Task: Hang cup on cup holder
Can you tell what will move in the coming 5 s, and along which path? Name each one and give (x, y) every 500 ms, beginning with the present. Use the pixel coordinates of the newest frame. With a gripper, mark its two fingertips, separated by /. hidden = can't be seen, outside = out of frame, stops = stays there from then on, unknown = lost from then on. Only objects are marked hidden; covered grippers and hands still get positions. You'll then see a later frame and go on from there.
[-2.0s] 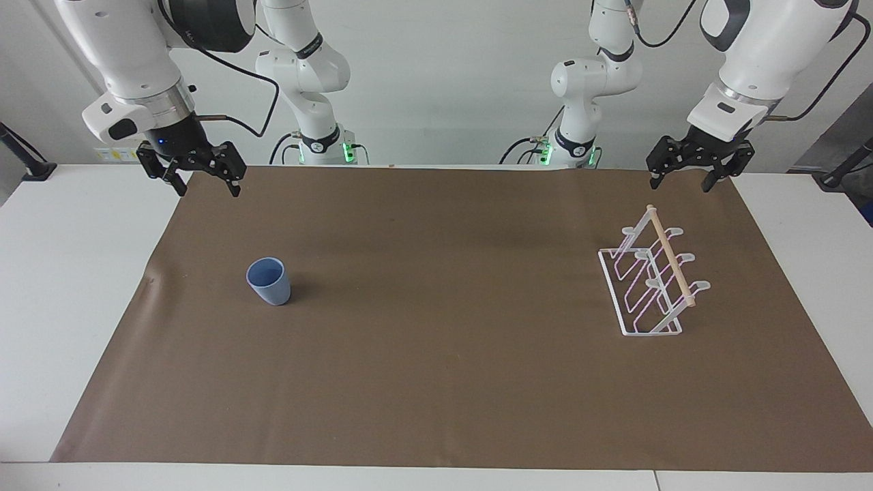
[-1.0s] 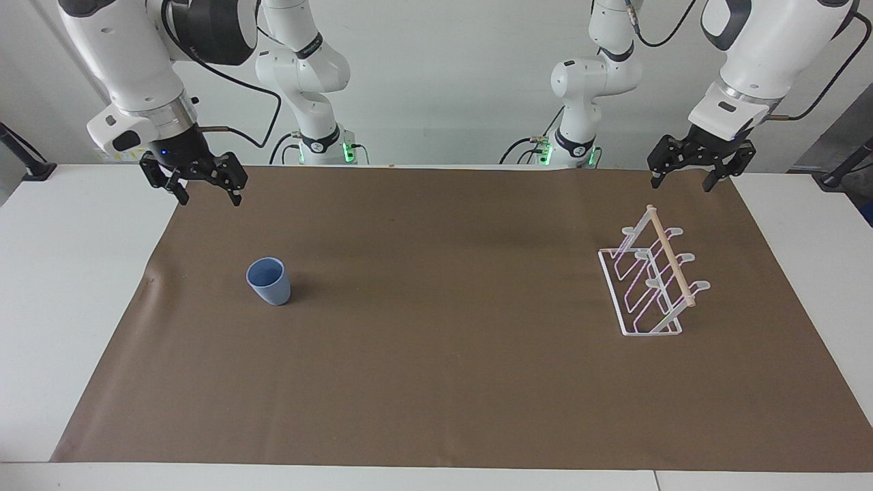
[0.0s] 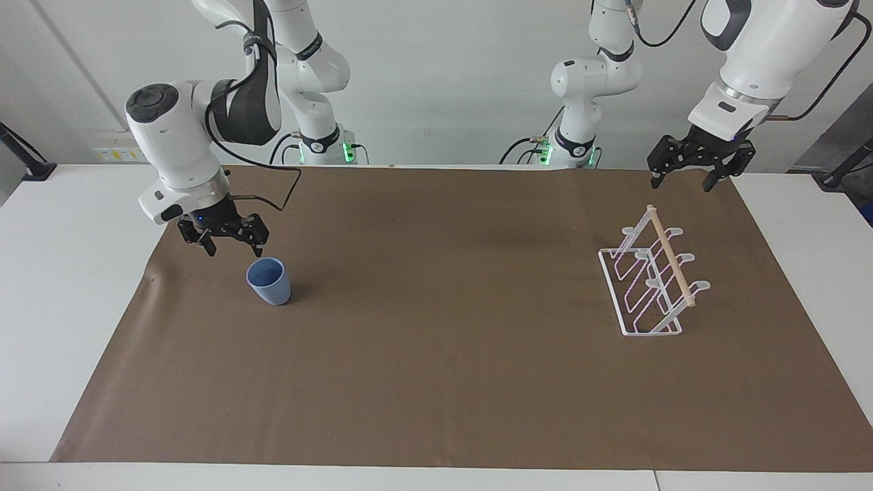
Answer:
blue cup: (269, 281) (269, 281) (269, 281) (269, 281) (269, 276) (265, 273) (259, 266) (254, 251) (292, 217) (380, 171) (436, 147)
robot's left gripper: (658, 185)/(706, 187) (657, 185)/(705, 187) (656, 186)/(704, 188) (656, 185)/(703, 188) (656, 184)/(704, 187) (656, 184)/(704, 187) (649, 181)/(695, 185) (625, 170)/(658, 175) (604, 169)/(622, 172) (580, 174)/(574, 158) (542, 176)/(526, 145)
robot's right gripper: (226, 266)/(266, 267) (230, 268)/(269, 267) (230, 271)/(268, 270) (236, 273)/(266, 272) (251, 274)/(254, 274) (248, 273)/(251, 273) (238, 261)/(241, 261) (226, 225)/(229, 224) (277, 200)/(280, 200) (359, 178)/(361, 177) (418, 156)/(420, 155)

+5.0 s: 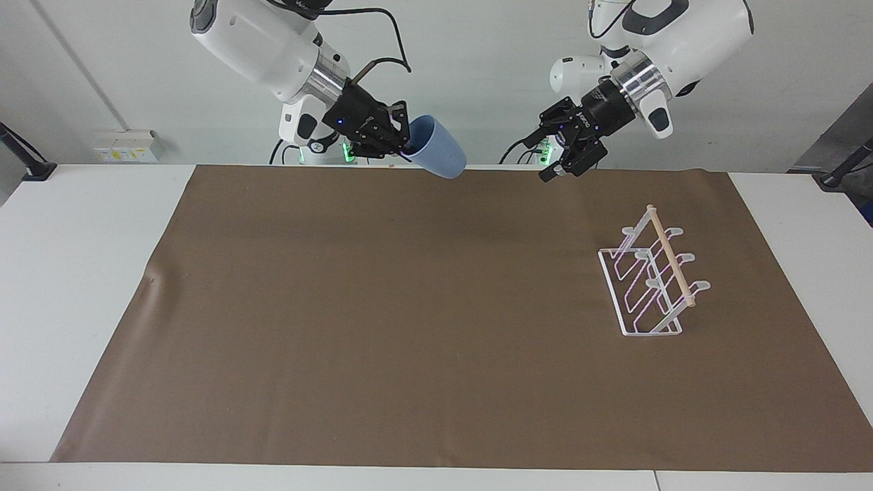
blue cup: (434, 147) (473, 140) (479, 140) (496, 134) (501, 133) (504, 139) (536, 167) (599, 188) (642, 195) (670, 235) (674, 256)
robot's left gripper: (543, 176)/(527, 145) (530, 168)/(511, 133) (513, 164)/(493, 129) (510, 164)/(492, 135) (508, 164)/(492, 135) (511, 168)/(495, 141) (546, 192)/(534, 171) (606, 209)/(599, 190) (648, 214)/(656, 195) (675, 255)/(691, 234) (678, 276)/(695, 254)
robot's right gripper: (414, 157)/(416, 155) (457, 149)/(460, 148) (481, 145)/(483, 143) (482, 145)/(485, 144) (479, 148)/(486, 144) (457, 155)/(490, 135) (439, 164)/(478, 144) (377, 199)/(422, 180) (316, 205)/(365, 195) (230, 206)/(281, 203) (196, 195)/(245, 197)

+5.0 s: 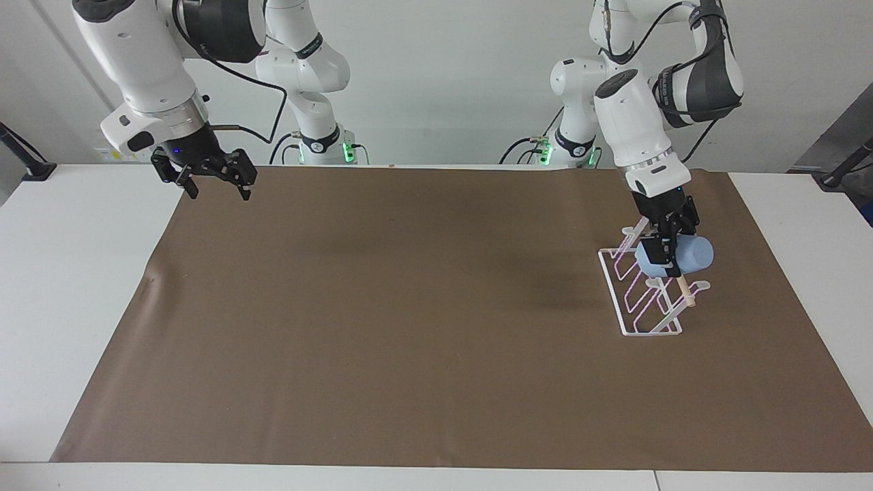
blue cup: (674, 255) (670, 263) (666, 266) (666, 265) (674, 265) (670, 266) (673, 269) (672, 275) (666, 277) (653, 287) (642, 297)
robot's left gripper: (680, 274)/(696, 252) (673, 284)/(691, 262) (669, 285)/(687, 264) (674, 284)/(691, 263) (679, 284)/(697, 262) (674, 285)/(692, 263) (681, 288)/(698, 266) (683, 295)/(700, 274) (671, 297)/(689, 276) (666, 297)/(688, 272) (677, 294)/(698, 270)

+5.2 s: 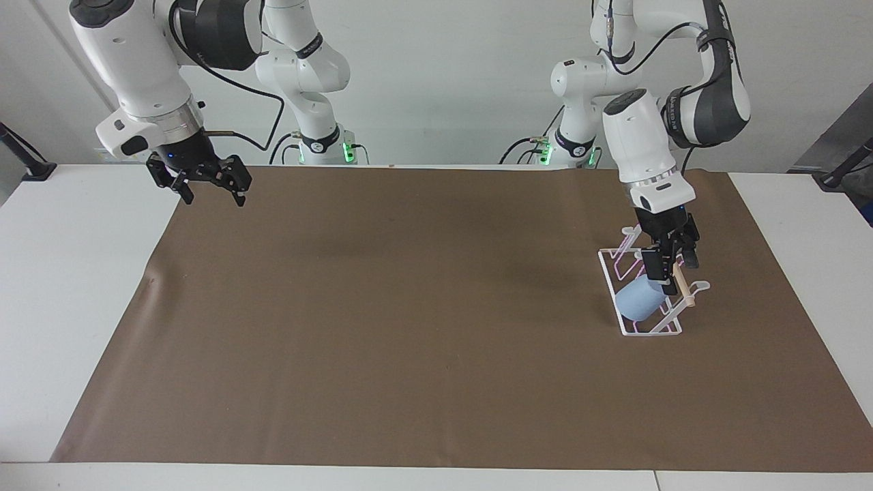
robot's left gripper: (676, 293)/(695, 268) (678, 277)/(702, 254) (658, 229)/(695, 214) (668, 197)/(715, 194) (665, 191)/(713, 189) (670, 183)/(718, 181) (672, 182)/(720, 181) (672, 179)/(719, 180) (672, 170)/(720, 172) (668, 170)/(716, 171) (664, 169)/(712, 172)

